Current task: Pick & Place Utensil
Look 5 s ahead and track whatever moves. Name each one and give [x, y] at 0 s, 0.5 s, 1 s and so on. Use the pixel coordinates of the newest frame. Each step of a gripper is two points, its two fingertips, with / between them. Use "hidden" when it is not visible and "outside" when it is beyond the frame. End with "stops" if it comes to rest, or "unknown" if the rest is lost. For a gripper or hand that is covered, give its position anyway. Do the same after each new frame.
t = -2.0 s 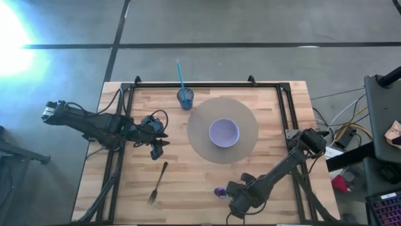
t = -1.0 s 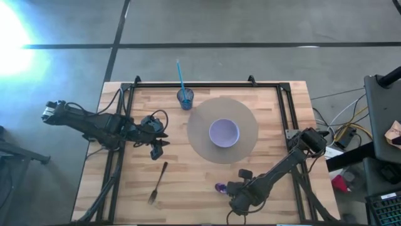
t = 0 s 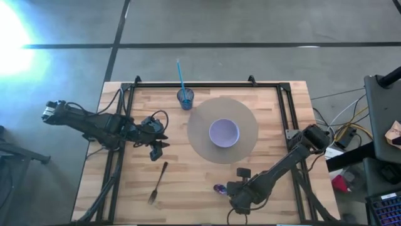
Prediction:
iridescent purple spoon: [234, 194] [228, 193] [221, 183] [218, 173] [217, 163] [215, 152] [214, 143] [214, 136] [213, 131] stops
robot's left gripper: [167, 138]/[169, 144] [169, 139]/[171, 145] [173, 142]/[175, 147] [187, 153]/[189, 158] [194, 157]/[195, 162] [197, 153]/[198, 157] [197, 148]/[199, 153] [197, 143]/[199, 147] [195, 139]/[198, 143] [196, 141]/[197, 141] [196, 139]/[196, 139]
robot's right gripper: [235, 192]/[235, 192] [228, 192]/[228, 191] [221, 184]/[221, 184] [217, 171]/[217, 171] [218, 161]/[218, 161] [216, 150]/[216, 150] [215, 140]/[215, 140] [215, 133]/[215, 133] [213, 129]/[213, 129] stops

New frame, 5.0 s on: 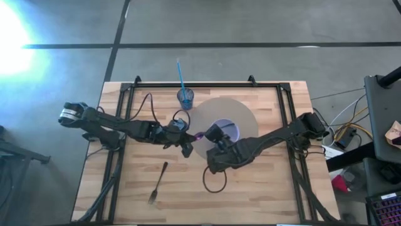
iridescent purple spoon: [213, 131] [214, 132] [213, 130] [212, 128] [210, 128] [207, 126] [205, 123] [204, 122] [205, 122] [207, 123] [206, 126]
robot's left gripper: [196, 139]/[196, 139] [196, 139]/[196, 139] [196, 136]/[196, 136] [196, 134]/[196, 134] [195, 134]/[195, 134] [192, 133]/[192, 133] [187, 129]/[187, 129] [187, 128]/[187, 128] [188, 126]/[188, 126] [194, 128]/[194, 128] [196, 131]/[196, 131]
robot's right gripper: [212, 130]/[212, 129] [212, 131]/[210, 128] [215, 128]/[212, 123] [217, 125]/[215, 120] [217, 125]/[215, 119] [219, 125]/[216, 118] [222, 119]/[221, 112] [233, 121]/[235, 111] [238, 133]/[241, 123] [239, 144]/[242, 134] [231, 149]/[233, 139]

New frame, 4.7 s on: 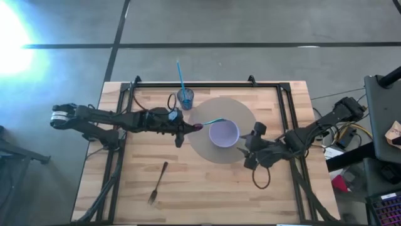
iridescent purple spoon: [207, 124] [205, 128] [206, 131] [207, 132] [207, 133] [207, 133] [207, 134] [208, 134] [213, 131] [227, 122] [241, 113]
robot's left gripper: [196, 129]/[196, 129] [196, 132]/[196, 132] [197, 135]/[197, 135] [198, 136]/[198, 136] [198, 136]/[198, 136] [198, 136]/[198, 136] [198, 136]/[198, 136] [198, 136]/[198, 138] stops
robot's right gripper: [237, 147]/[239, 138] [227, 150]/[229, 140] [217, 148]/[220, 138] [211, 139]/[216, 129] [210, 135]/[215, 126] [212, 131]/[213, 130] [212, 131]/[212, 131] [212, 132]/[212, 132] [215, 130]/[215, 130] [229, 122]/[229, 122] [245, 110]/[245, 110]

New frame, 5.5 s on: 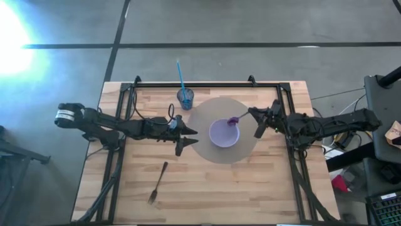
iridescent purple spoon: [240, 117] [238, 124] [236, 126] [234, 129] stops
robot's right gripper: [248, 109]/[249, 109] [247, 114]/[248, 114] [247, 117]/[247, 117] [243, 120]/[243, 120] [240, 121]/[240, 121] [241, 122]/[241, 121] [241, 122]/[241, 122] [241, 123]/[242, 122] [240, 123]/[243, 121] [240, 123]/[243, 120] [243, 122]/[247, 119]

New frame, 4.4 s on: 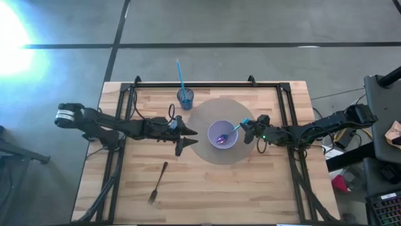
robot's left gripper: [197, 134]/[198, 141] [196, 133]/[197, 140] [193, 130]/[194, 137] [186, 131]/[187, 139] [172, 139]/[175, 146] [162, 156]/[166, 162] [158, 170]/[163, 176] [157, 178]/[163, 183] [156, 177]/[163, 182] [155, 179]/[161, 183] [156, 182]/[162, 186]

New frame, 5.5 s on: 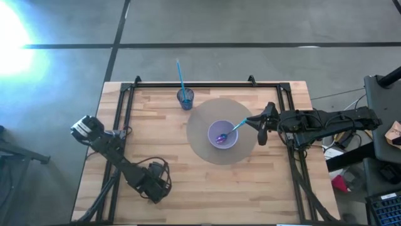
dark metal fork: [158, 183] [158, 183] [159, 183] [159, 183] [162, 179] [170, 168] [184, 158] [187, 153] [190, 148] [190, 145] [191, 144]
robot's left gripper: [153, 182]/[159, 185] [153, 182]/[157, 185] [154, 183]/[155, 183] [156, 182]/[156, 182] [159, 179]/[159, 179] [171, 169]/[171, 169] [184, 157]/[184, 157] [193, 149]/[193, 149] [194, 143]/[194, 143] stops
robot's right gripper: [246, 122]/[247, 119] [246, 122]/[247, 119] [246, 122]/[247, 119] [246, 122]/[247, 119] [245, 123]/[246, 120] [245, 124]/[246, 122] [242, 130]/[243, 128] [232, 135]/[233, 132] [221, 139]/[221, 136] [211, 143]/[212, 137] [200, 144]/[200, 136]

